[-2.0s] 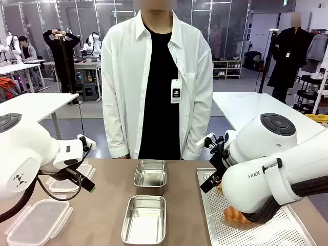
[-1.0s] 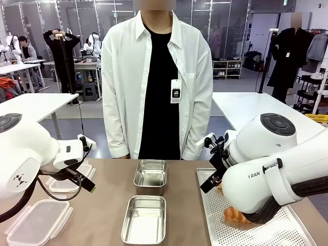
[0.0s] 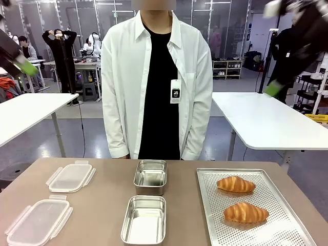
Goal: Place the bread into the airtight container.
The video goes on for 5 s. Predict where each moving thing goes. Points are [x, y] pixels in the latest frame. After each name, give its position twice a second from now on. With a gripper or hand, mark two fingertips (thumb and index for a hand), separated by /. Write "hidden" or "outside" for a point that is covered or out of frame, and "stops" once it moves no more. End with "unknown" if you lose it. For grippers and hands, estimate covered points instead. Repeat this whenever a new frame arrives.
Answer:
robot's left gripper: [42, 81]/[30, 82] outside outside stops
robot's right gripper: [281, 83]/[264, 95] outside outside outside [297, 115]/[317, 139] [277, 159]/[291, 183] [265, 176]/[275, 199] [257, 182]/[265, 204] [249, 190]/[255, 211] [249, 199]/[255, 220] [246, 202]/[252, 223]

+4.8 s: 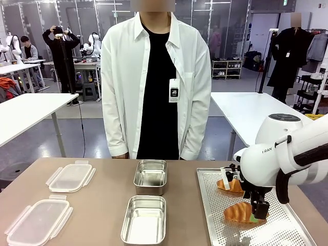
large golden croissant: [246, 213] [246, 213] [245, 208] [242, 200] [228, 188] [202, 197] [175, 205] [164, 206] [163, 201] [155, 209] [150, 221]
robot's right gripper: [247, 200]/[253, 221] [246, 207]/[250, 225] [246, 212]/[247, 219] [242, 198]/[243, 206] [229, 184]/[229, 193] [197, 194]/[194, 203] [168, 206]/[164, 216] [169, 205]/[165, 215] [167, 199]/[161, 207] [162, 204]/[151, 207] [154, 217]/[144, 216]

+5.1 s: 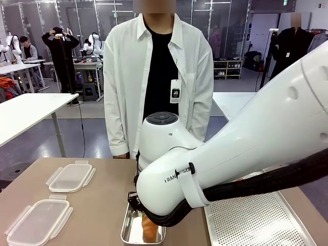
large golden croissant: [150, 223] [145, 225] [141, 227] stops
large clear plastic lid: [39, 222] [39, 222] [39, 222] [39, 222] [39, 222] [39, 222] [39, 222] [39, 222] [39, 222] [59, 217] [129, 209]
hand on the left: [129, 163]/[125, 171] [130, 163]/[126, 171] [131, 163]/[127, 171] [132, 163]/[128, 170] [133, 163]/[129, 170] [135, 162]/[131, 169] [137, 159]/[134, 167] [116, 158]/[112, 167] [81, 196]/[72, 201] [72, 191]/[59, 198] [115, 195]/[105, 204]
hand on the right: outside outside outside outside outside outside outside outside [158, 152]/[156, 161] [157, 162]/[155, 174] [165, 194]/[170, 200]
robot's right gripper: [154, 217]/[144, 217] [153, 219]/[136, 219] [161, 217]/[133, 216] [160, 217]/[132, 216] [160, 217]/[132, 216] [159, 213]/[132, 213] [181, 175]/[151, 177] [257, 132]/[232, 138] outside outside/[321, 107] [278, 146]/[263, 156]

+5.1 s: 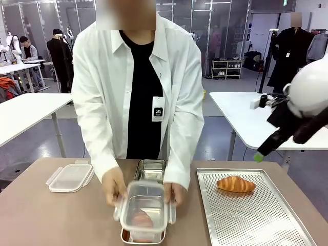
large clear plastic lid: [145, 208] [144, 214] [144, 218] stops
hand on the left: [126, 197]/[117, 207] [127, 206]/[120, 214] [135, 221]/[129, 227] [149, 229]/[144, 236] [143, 182]/[141, 188] [137, 148]/[136, 154] [135, 159]/[131, 166] [140, 159]/[136, 166] [144, 159]/[140, 166] [137, 161]/[133, 168] [125, 162]/[121, 169]
hand on the right: [167, 201]/[174, 206] [164, 207]/[171, 221] [157, 209]/[163, 225] [147, 207]/[149, 216] outside outside outside outside outside outside outside
robot's right gripper: [272, 150]/[257, 159] [255, 157]/[241, 164] outside outside outside outside outside outside [301, 130]/[300, 147] [257, 157]/[263, 180] [254, 158]/[259, 181]

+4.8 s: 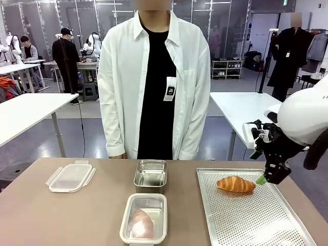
small golden croissant: [236, 184] [236, 184] [236, 184] [236, 184] [236, 184] [236, 184] [236, 184] [235, 183] [235, 174] [218, 158] [169, 167]
robot's right gripper: [253, 160]/[258, 183] [254, 157]/[260, 180] [243, 164]/[248, 185] [236, 161]/[240, 179] [235, 166]/[237, 182] [236, 172]/[237, 187] [235, 177]/[236, 191] [236, 182]/[236, 189] [235, 173]/[235, 179] [216, 157]/[216, 164] [171, 166]/[169, 172]

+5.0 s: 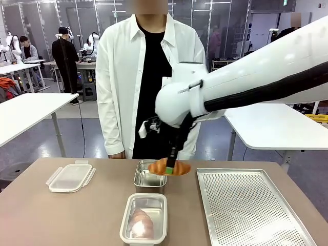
small golden croissant: [169, 167] [157, 167] [153, 167] [151, 162] [150, 161] [153, 163] [154, 169] [153, 173] [152, 177] stops
hand on the left: [125, 160]/[121, 167] [125, 159]/[121, 166] [125, 159]/[120, 166] [123, 158]/[119, 166] [122, 159]/[118, 166] [121, 159]/[117, 166] [121, 159]/[117, 167] [122, 159]/[118, 166] [122, 159]/[118, 166] [119, 159]/[115, 166] [116, 159]/[112, 166]
robot's right gripper: [171, 166]/[169, 172] [153, 166]/[151, 172] [155, 166]/[153, 172] [154, 160]/[150, 165] [150, 160]/[142, 162] [158, 164]/[148, 165] [157, 169]/[148, 169] [161, 168]/[143, 168] stops

